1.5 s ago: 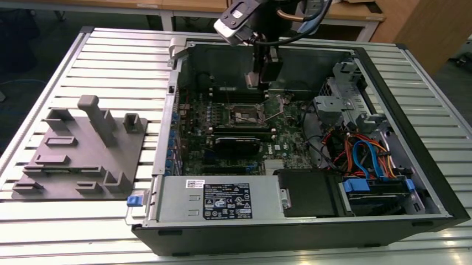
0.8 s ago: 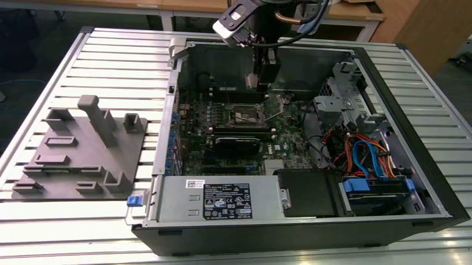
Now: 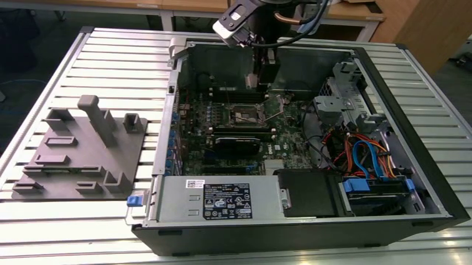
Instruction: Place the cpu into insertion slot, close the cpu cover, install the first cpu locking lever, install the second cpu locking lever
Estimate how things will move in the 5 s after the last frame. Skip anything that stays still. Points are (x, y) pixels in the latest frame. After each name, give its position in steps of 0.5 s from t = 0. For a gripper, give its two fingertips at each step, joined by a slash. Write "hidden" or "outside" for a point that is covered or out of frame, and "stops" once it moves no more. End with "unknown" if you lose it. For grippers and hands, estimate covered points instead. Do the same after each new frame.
silver CPU chip: (257, 80) (256, 81) (255, 83) (255, 83) (255, 83) (255, 84) (254, 86) (254, 87) stops
gripper: (258, 101)/(255, 87) (258, 102)/(255, 88) (257, 103)/(255, 90) (257, 104)/(255, 90) (257, 104)/(255, 90) (257, 104)/(254, 90) (257, 107)/(254, 93) (256, 109)/(254, 95) stops

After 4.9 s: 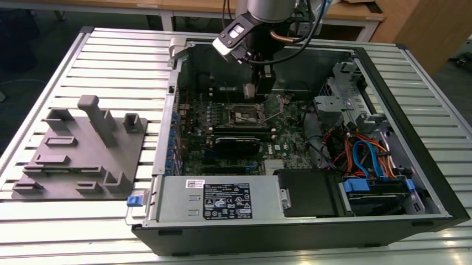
silver CPU chip: (254, 90) (254, 90) (254, 90) (254, 91) (253, 94) (252, 96) (252, 99) (251, 101) (250, 103) (249, 105) (248, 107)
gripper: (256, 111)/(253, 97) (256, 111)/(253, 97) (256, 111)/(253, 97) (256, 112)/(253, 98) (255, 115)/(253, 101) (254, 118)/(252, 104) (253, 120)/(251, 106) (252, 122)/(250, 108) (252, 123)/(249, 110) (251, 125)/(248, 112) (249, 126)/(247, 113)

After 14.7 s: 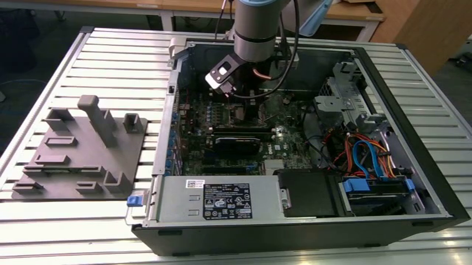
gripper: (246, 132)/(244, 117) (246, 131)/(244, 115) (246, 129)/(244, 116) (245, 126)/(245, 119) (245, 124)/(245, 122) stops

